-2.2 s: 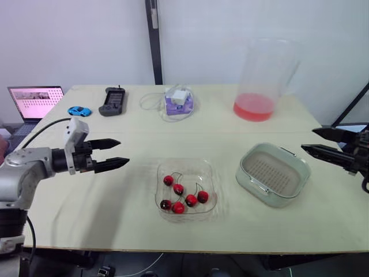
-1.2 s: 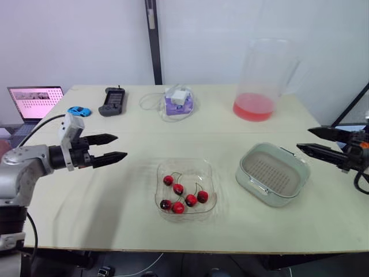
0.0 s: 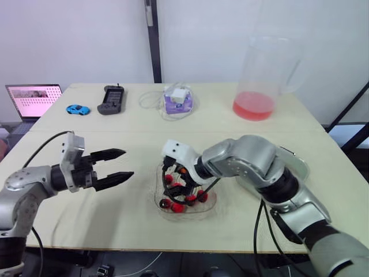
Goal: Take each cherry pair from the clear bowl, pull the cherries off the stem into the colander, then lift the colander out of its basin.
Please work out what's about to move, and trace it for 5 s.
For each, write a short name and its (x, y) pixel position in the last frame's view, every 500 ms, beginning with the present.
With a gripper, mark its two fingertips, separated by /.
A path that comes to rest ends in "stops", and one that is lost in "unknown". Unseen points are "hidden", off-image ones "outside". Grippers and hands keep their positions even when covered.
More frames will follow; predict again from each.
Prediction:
red cherry: (178, 189) (174, 188) (173, 188) (173, 187) (178, 175) (182, 174) (183, 175) (182, 176) (182, 174) (184, 167) (185, 161)
red cherry: (168, 181) (164, 180) (162, 183) (162, 182) (165, 169) (168, 170) (169, 175) (167, 177) (168, 174) (169, 167) (170, 162)
green cherry stem: (178, 175) (174, 175) (171, 176) (171, 175) (171, 162) (173, 162) (175, 166) (176, 167) (176, 164) (175, 157) (175, 152)
left gripper: (126, 152)/(134, 173) (124, 146)/(133, 167) (124, 144)/(134, 165) (126, 144)/(135, 164) (136, 136)/(141, 156) (162, 144)/(164, 168) (180, 157)/(180, 174) (181, 164)/(181, 166) (182, 160)/(182, 163) (181, 153)/(181, 155) (181, 147)/(181, 149)
right gripper: (173, 179)/(164, 193) (177, 182)/(169, 191) (175, 184)/(168, 193) (174, 183)/(169, 191) (179, 171)/(174, 178) (182, 170)/(178, 177) (184, 171)/(179, 179) (184, 170)/(178, 182) (183, 165)/(177, 183) (182, 159)/(176, 174) (182, 155)/(176, 167)

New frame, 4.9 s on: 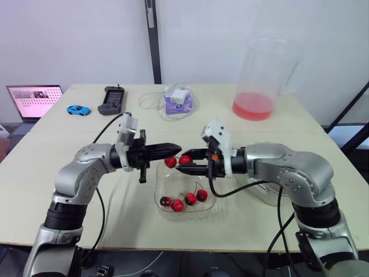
red cherry: (185, 161) (184, 161) (193, 163) (234, 162) (280, 161) hidden hidden hidden hidden hidden hidden
red cherry: (170, 162) (171, 162) (173, 161) (174, 160) (176, 158) (178, 157) (180, 156) (180, 157) (179, 160) (181, 164) (189, 171)
green cherry stem: (175, 152) (176, 152) (178, 153) (180, 152) (183, 150) (185, 149) (187, 148) (187, 148) (185, 150) (185, 150) (187, 147)
left gripper: (181, 147)/(181, 149) (182, 147)/(182, 149) (184, 147)/(184, 149) (185, 145)/(185, 147) (187, 143)/(187, 145) (190, 141)/(190, 143) (192, 139)/(192, 141) (191, 141)/(191, 143) (190, 144)/(190, 147) (191, 142)/(191, 145) (193, 137)/(193, 140)
right gripper: (182, 154)/(175, 168) (183, 157)/(179, 165) (191, 159)/(187, 167) (233, 158)/(228, 165) (263, 156)/(257, 165) (223, 150)/(215, 167) (183, 145)/(174, 169) (181, 152)/(173, 163) (178, 155)/(173, 161) (181, 159)/(175, 165) (187, 166)/(183, 172)

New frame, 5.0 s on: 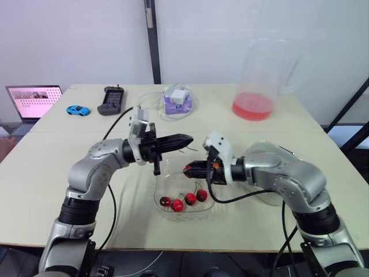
red cherry: hidden (260, 167) (259, 167) (255, 166) (253, 165) (251, 165) (249, 164) (247, 164) hidden hidden hidden
red cherry: (189, 171) (268, 149) (277, 177) (279, 177) (280, 179) (282, 180) (282, 181) (282, 181) hidden hidden (285, 183)
green cherry stem: (187, 147) (184, 148) (183, 150) (155, 166) (116, 193) (107, 206) stops
left gripper: (193, 137)/(193, 140) (190, 139)/(190, 141) (190, 142)/(190, 144) (160, 157)/(160, 159) (121, 184)/(122, 186) (107, 190)/(114, 195) (121, 174)/(129, 189) (155, 154)/(154, 181) (148, 169)/(146, 198) (144, 170)/(144, 199) (141, 170)/(142, 198)
right gripper: (187, 166)/(183, 172) (267, 143)/(262, 149) (286, 155)/(276, 169) (256, 133)/(253, 156) (224, 130)/(228, 155) (222, 131)/(224, 156) (223, 133)/(223, 161) (225, 138)/(221, 169) (182, 180)/(176, 203) (179, 191)/(174, 203) (176, 198)/(174, 208)

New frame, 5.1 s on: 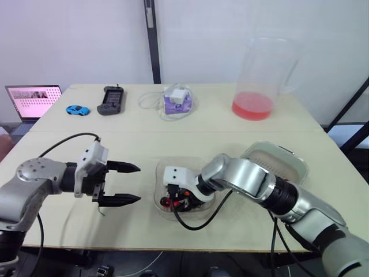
red cherry: (176, 205) (180, 195) (182, 189) (182, 188) (183, 188) (183, 188) (183, 183) (183, 176) (180, 163) (176, 149) (174, 147)
dark red cherry: (165, 201) (168, 193) (170, 188) (170, 187) (171, 186) (171, 186) (172, 183) (172, 179) (169, 166) (164, 150) (161, 149)
green cherry stem: hidden hidden hidden hidden (182, 179) (182, 179) hidden hidden (178, 152) (175, 136) (173, 134)
left gripper: (141, 170)/(141, 198) (145, 167)/(145, 195) (147, 165)/(148, 193) (148, 164)/(148, 191) (149, 162)/(148, 189) (149, 162)/(148, 188) (150, 159)/(149, 185) (154, 148)/(154, 171) (161, 129)/(162, 147) (169, 122)/(170, 137) (179, 120)/(182, 130)
right gripper: (176, 200)/(174, 209) (180, 190)/(177, 199) (182, 183)/(179, 193) (182, 182)/(177, 195) (182, 181)/(175, 196) (183, 183)/(175, 196) (183, 178)/(178, 188) (181, 170)/(180, 180) (177, 156)/(179, 169) (174, 142)/(176, 155) (175, 140)/(176, 155)

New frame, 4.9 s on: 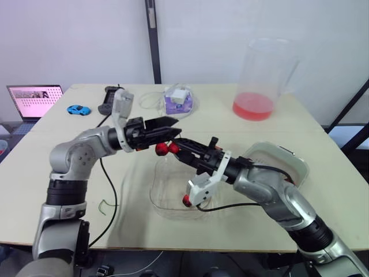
red cherry: (174, 148) (175, 146) (175, 145) (176, 144) (179, 144) (182, 145) (186, 152) (191, 160) (216, 154) (251, 154) (275, 163)
dark red cherry: (161, 149) (162, 148) (162, 148) (162, 148) (164, 150) (166, 151) (170, 155) (173, 159) (171, 154) (169, 152) (168, 155)
green cherry stem: (173, 134) (173, 134) (174, 133) (175, 132) (177, 133) (179, 134) (182, 139) (186, 144) (182, 140) (179, 138) (179, 141)
left gripper: (179, 120)/(182, 130) (180, 121)/(182, 129) (180, 122)/(182, 127) (182, 123)/(183, 125) (184, 125)/(185, 127) (186, 126)/(187, 128) (190, 131)/(191, 133) (194, 135)/(195, 137) (192, 129)/(192, 131) (189, 127)/(189, 129) (189, 131)/(189, 132)
right gripper: (173, 140)/(175, 154) (185, 138)/(181, 158) (196, 136)/(187, 161) (203, 134)/(191, 162) (192, 137)/(182, 155) (181, 140)/(172, 148) (186, 147)/(178, 155) (191, 154)/(183, 162) (217, 148)/(209, 156) (252, 149)/(244, 156) (277, 152)/(268, 164)

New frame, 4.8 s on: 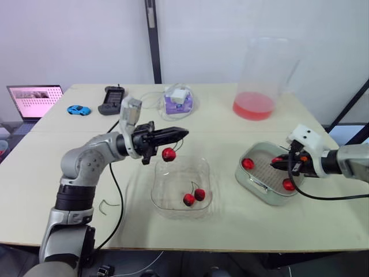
red cherry: (277, 162) (270, 163) hidden hidden hidden hidden hidden (259, 156) hidden hidden (255, 155)
dark red cherry: (168, 155) (168, 155) (174, 151) (174, 151) (174, 151) (217, 153) (261, 156) (286, 160) (283, 166) (280, 169) (279, 170)
green cherry stem: (179, 141) (179, 141) (183, 138) (184, 137) (184, 136) (180, 140) (176, 143) (159, 151) (126, 166) (104, 183) (101, 202)
left gripper: (189, 130)/(189, 132) (189, 131)/(189, 133) (193, 126)/(193, 128) (194, 125)/(194, 127) (193, 124)/(194, 126) (190, 127)/(190, 129) (186, 130)/(187, 132) (171, 138)/(171, 140) (138, 154)/(138, 156) (111, 164)/(114, 168) (93, 166)/(102, 175)
right gripper: (277, 158)/(270, 164) (277, 145)/(266, 164) (194, 144)/(187, 160) (174, 141)/(163, 153) (175, 146)/(167, 151) (218, 148)/(209, 155) (261, 150)/(252, 159) (272, 148)/(266, 161) (235, 139)/(236, 160) (213, 135)/(219, 161) (215, 138)/(221, 165)

